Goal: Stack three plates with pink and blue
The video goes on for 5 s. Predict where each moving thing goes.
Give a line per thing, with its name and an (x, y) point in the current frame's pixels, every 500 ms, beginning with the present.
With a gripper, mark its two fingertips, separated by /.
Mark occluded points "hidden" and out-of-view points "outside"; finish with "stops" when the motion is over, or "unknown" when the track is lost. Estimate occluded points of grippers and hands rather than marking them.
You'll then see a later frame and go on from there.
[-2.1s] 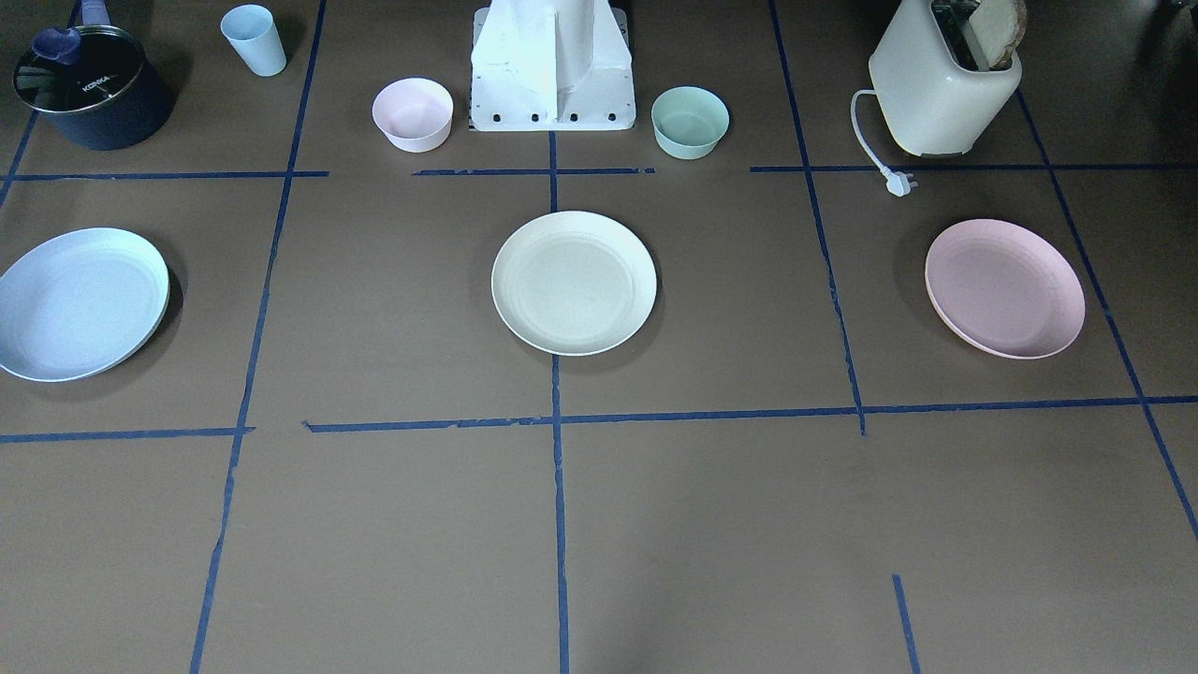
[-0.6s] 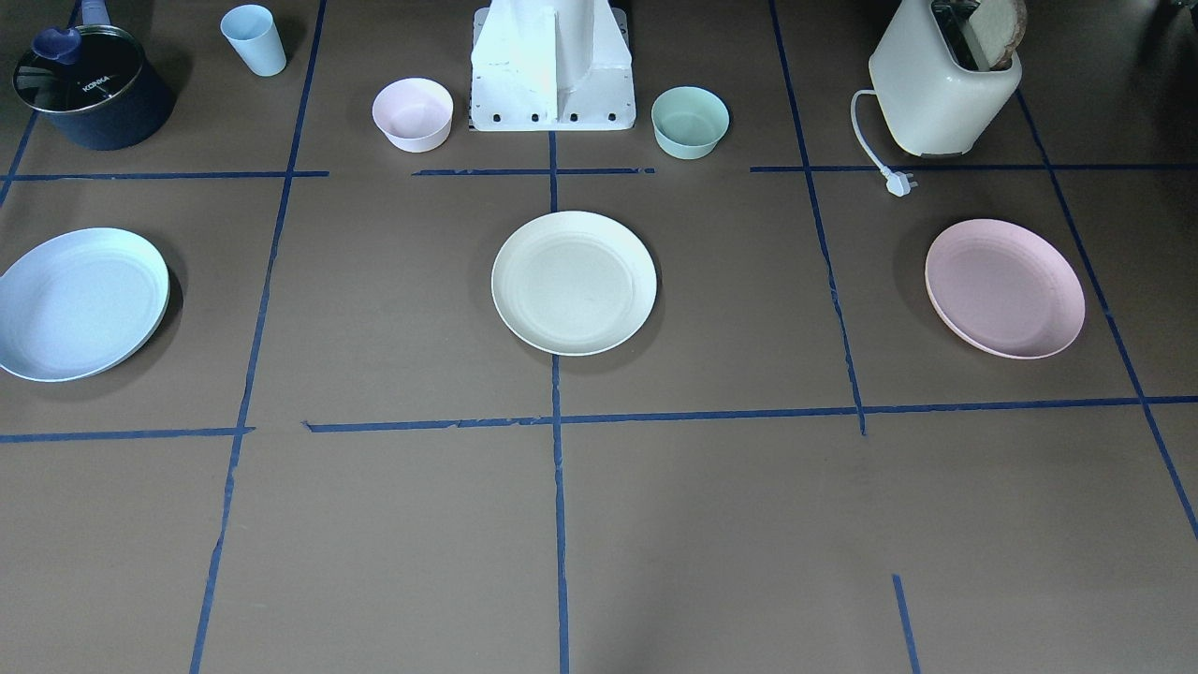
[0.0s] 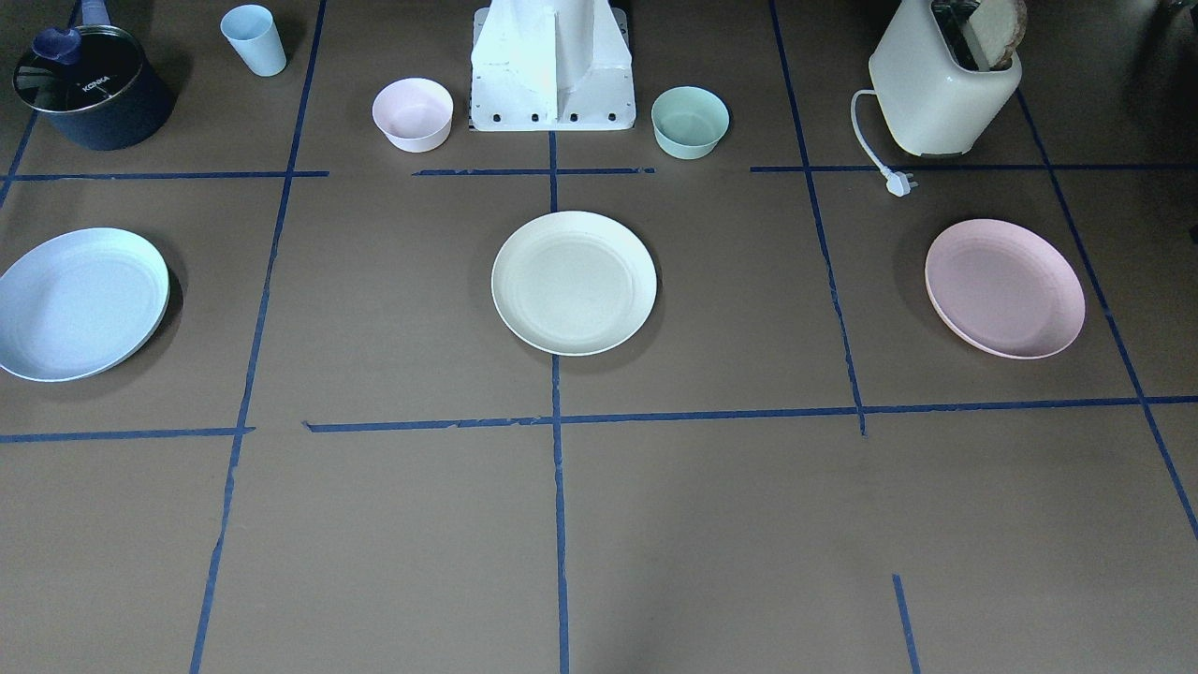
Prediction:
pink plate: (1005, 288) (1005, 288) (1005, 288) (1002, 288) (998, 287) (997, 293) (999, 309) (905, 322) (747, 320) (661, 291) (582, 265)
robot's left gripper: outside/(1195, 238) (1176, 276)/(1121, 274) (1124, 289)/(1073, 290) (1092, 291)/(1052, 291) (1068, 292)/(1059, 292) (1065, 278)/(1061, 278) (1098, 272)/(1096, 272) (981, 300)/(979, 300) (806, 297)/(804, 297) (690, 262)/(688, 262) (653, 245)/(651, 246)

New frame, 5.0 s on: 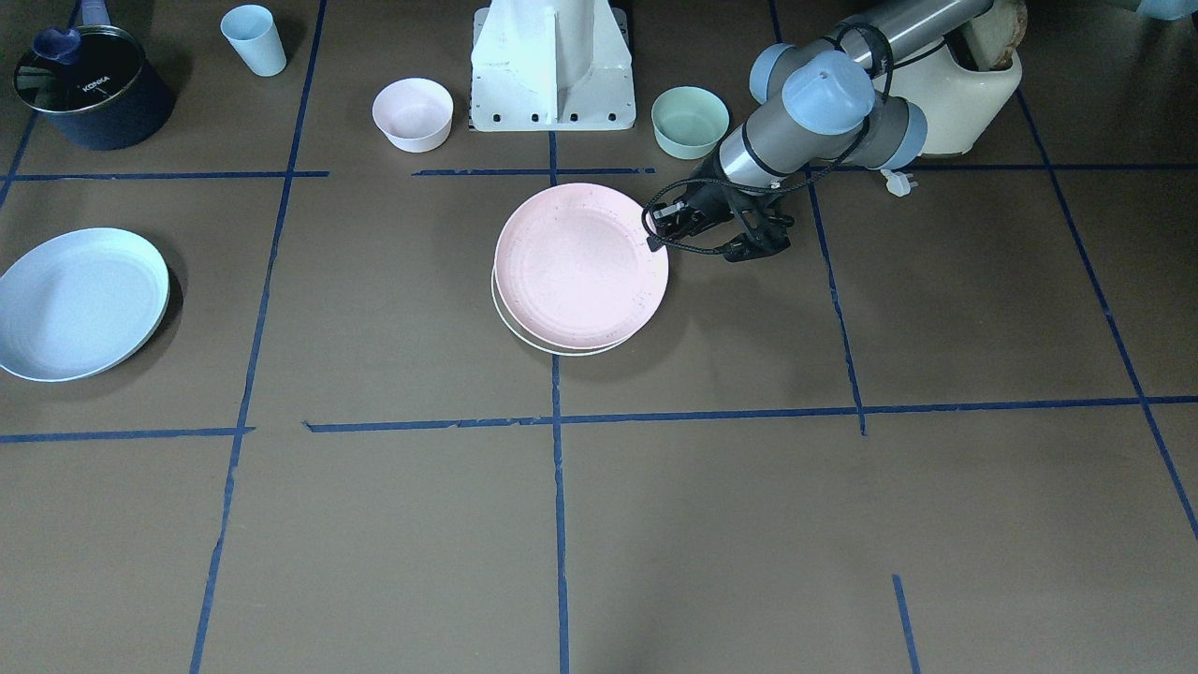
light blue plate: (79, 303) (79, 303) (79, 303) (79, 303) (80, 303) (82, 300) (85, 298) (94, 301) (152, 307) (303, 307) (468, 270)
robot's left gripper: (655, 246)/(652, 246) (662, 239)/(634, 242) (702, 219)/(651, 229) (737, 188)/(681, 197) (753, 183)/(697, 192) (755, 184)/(699, 193) (760, 187)/(704, 197) (815, 206)/(758, 214) (947, 227)/(882, 228) (1084, 243)/(1013, 239) (1123, 250)/(1053, 245)
robot's right gripper: outside outside outside outside (9, 295)/outside (13, 300)/outside outside outside (43, 305)/(41, 306) (226, 303)/(223, 304) (415, 268)/(412, 269)

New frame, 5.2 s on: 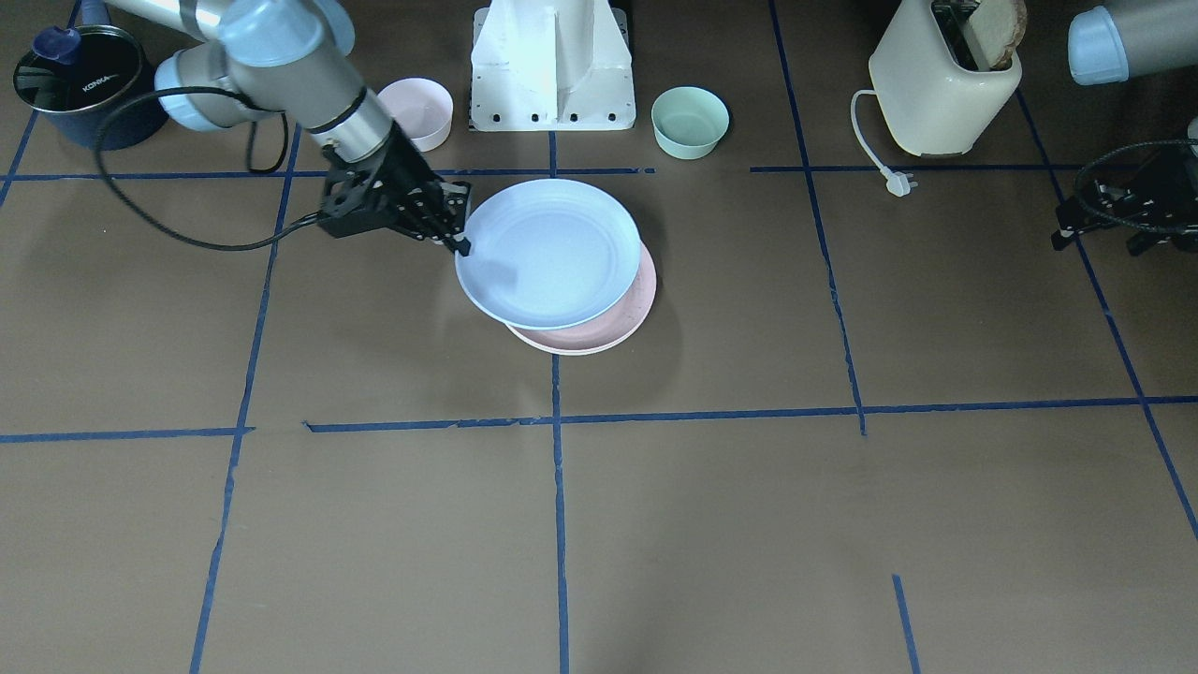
light blue plate: (548, 253) (563, 253) (573, 255) (572, 263) (571, 271) stops
robot's left gripper: (1127, 250)/(1057, 245) (1131, 253)/(1062, 247) (1132, 254)/(1063, 248) (1139, 253)/(1070, 247) outside/(1161, 228) outside outside stops
robot's right gripper: (466, 250)/(463, 251) (496, 240)/(493, 241) (498, 245)/(489, 246) (497, 249)/(439, 256) (374, 293)/(299, 303) (100, 324)/(12, 346) outside outside outside stops

